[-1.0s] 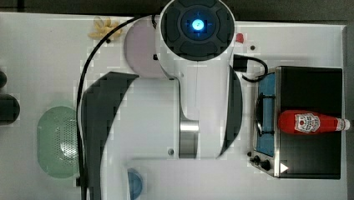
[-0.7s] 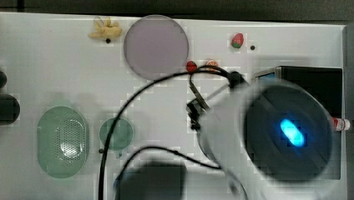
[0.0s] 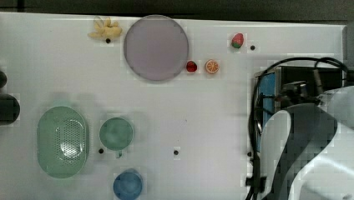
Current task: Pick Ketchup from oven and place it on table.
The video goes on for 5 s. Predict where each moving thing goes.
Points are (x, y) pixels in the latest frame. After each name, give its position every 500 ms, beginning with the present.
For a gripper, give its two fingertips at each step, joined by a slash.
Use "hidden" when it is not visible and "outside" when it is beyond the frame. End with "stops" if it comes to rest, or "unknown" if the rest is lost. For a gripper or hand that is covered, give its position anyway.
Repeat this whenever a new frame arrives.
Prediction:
gripper: (296, 134)/(286, 100) (333, 138)/(332, 105) (319, 144)/(321, 115) (311, 137)/(313, 116) (308, 127)/(307, 107) (286, 101)/(278, 73) (189, 95)/(174, 76) (192, 109)/(179, 94) (195, 115)/(184, 102) (191, 118)/(177, 100) (193, 80)/(173, 54)

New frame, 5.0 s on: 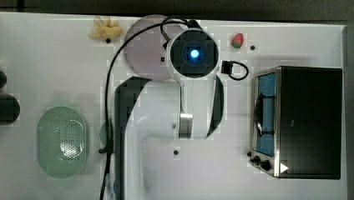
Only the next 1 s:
gripper: (193, 80)/(173, 54) (199, 81)/(177, 51) (205, 96)/(182, 65)

